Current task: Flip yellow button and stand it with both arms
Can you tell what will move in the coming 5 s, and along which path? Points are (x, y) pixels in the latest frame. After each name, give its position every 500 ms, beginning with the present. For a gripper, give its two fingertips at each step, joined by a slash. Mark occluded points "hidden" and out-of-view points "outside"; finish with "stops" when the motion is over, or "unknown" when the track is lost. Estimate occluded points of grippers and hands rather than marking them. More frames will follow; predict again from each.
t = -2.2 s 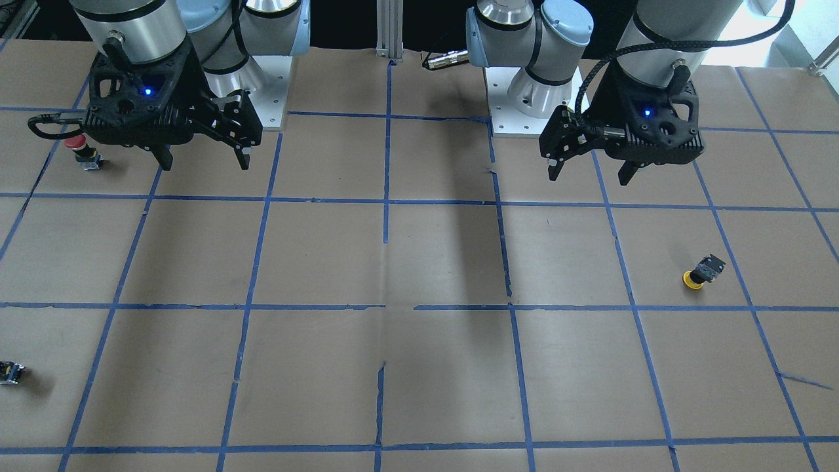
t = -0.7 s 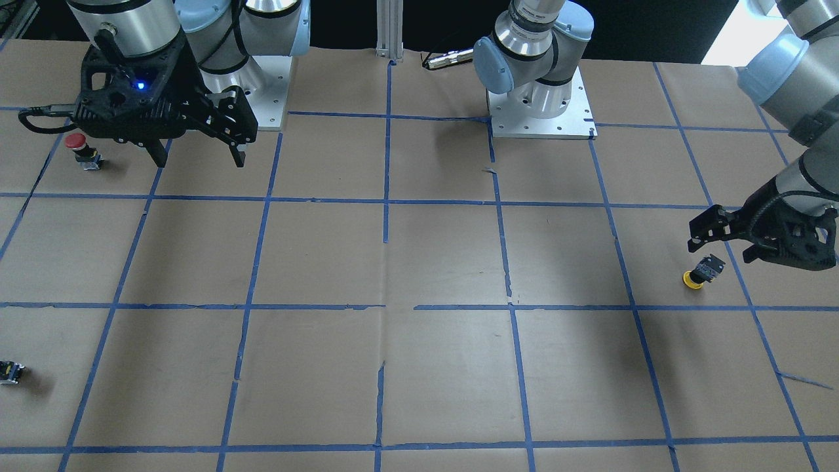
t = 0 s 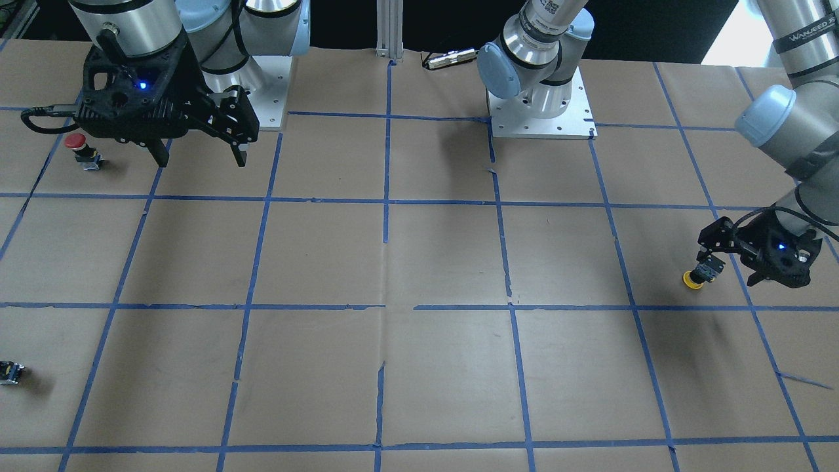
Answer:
yellow push button: (704, 273) (704, 273) (704, 274) (704, 274) (660, 249) (585, 204) (507, 156) (446, 104) (386, 52) (380, 41) (377, 33)
robot's left gripper: (746, 280)/(699, 258) (739, 281)/(696, 259) (726, 279)/(694, 262) (716, 277)/(698, 267) (677, 253)/(657, 242) (594, 197)/(575, 183) (514, 160)/(501, 141) (437, 94)/(428, 67) (397, 63)/(390, 33) (390, 46)/(386, 14) (390, 44)/(386, 12)
robot's right gripper: (240, 162)/(169, 162) (240, 162)/(169, 162) (238, 161)/(167, 161) (238, 161)/(166, 161) (238, 161)/(166, 161) (222, 161)/(149, 160) (241, 131)/(187, 138) (316, 78)/(288, 103) (336, 36)/(324, 72) (336, 53)/(327, 76) (335, 40)/(328, 62)

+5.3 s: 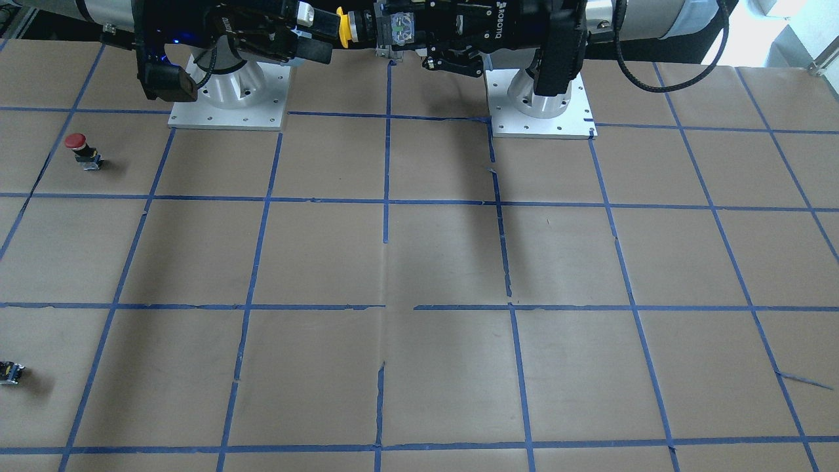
yellow push button: (376, 29) (376, 28) (376, 28) (351, 40) (300, 64) (250, 89) (149, 135) (94, 179) (73, 202) (60, 220) (51, 234)
robot's left gripper: (390, 43)/(386, 10) (390, 42)/(386, 9) (390, 44)/(386, 11) (401, 59)/outside (411, 79)/(397, 16) (446, 121)/(416, 74) (520, 173)/(475, 148) (613, 190)/(554, 180) (630, 187)/(567, 180) (634, 191)/(570, 183) (638, 196)/(574, 190)
robot's right gripper: (339, 28)/(333, 53) (353, 19)/(345, 41) (359, 21)/(353, 34) (357, 21)/(352, 34) (340, 43)/(329, 55) (253, 84)/(233, 95) (152, 130)/(128, 140) (95, 176)/(73, 189) (63, 204)/(47, 220) (39, 212)/(34, 228) (46, 223)/(49, 235)

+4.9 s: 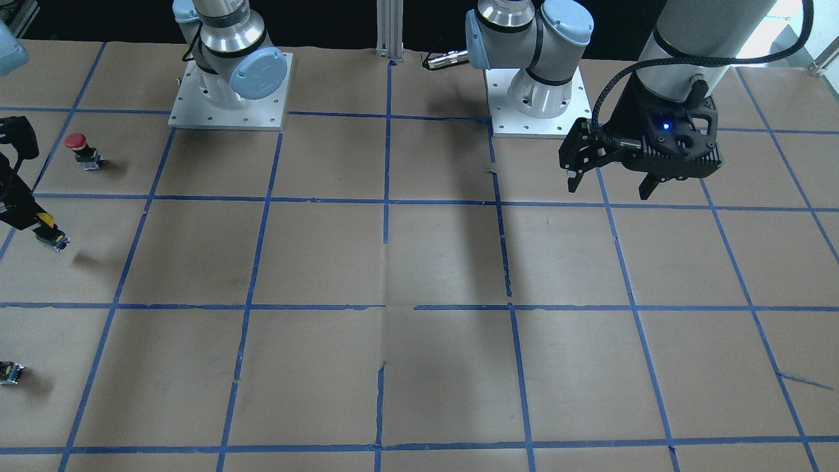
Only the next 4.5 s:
robot's right gripper: (45, 221)/(48, 234) (46, 228)/(50, 239) (41, 229)/(45, 242) (6, 221)/(8, 250) (2, 204)/outside (94, 187)/(77, 246) (210, 162)/(179, 219) (254, 143)/(207, 189) (261, 133)/(193, 154) (261, 153)/(191, 161)

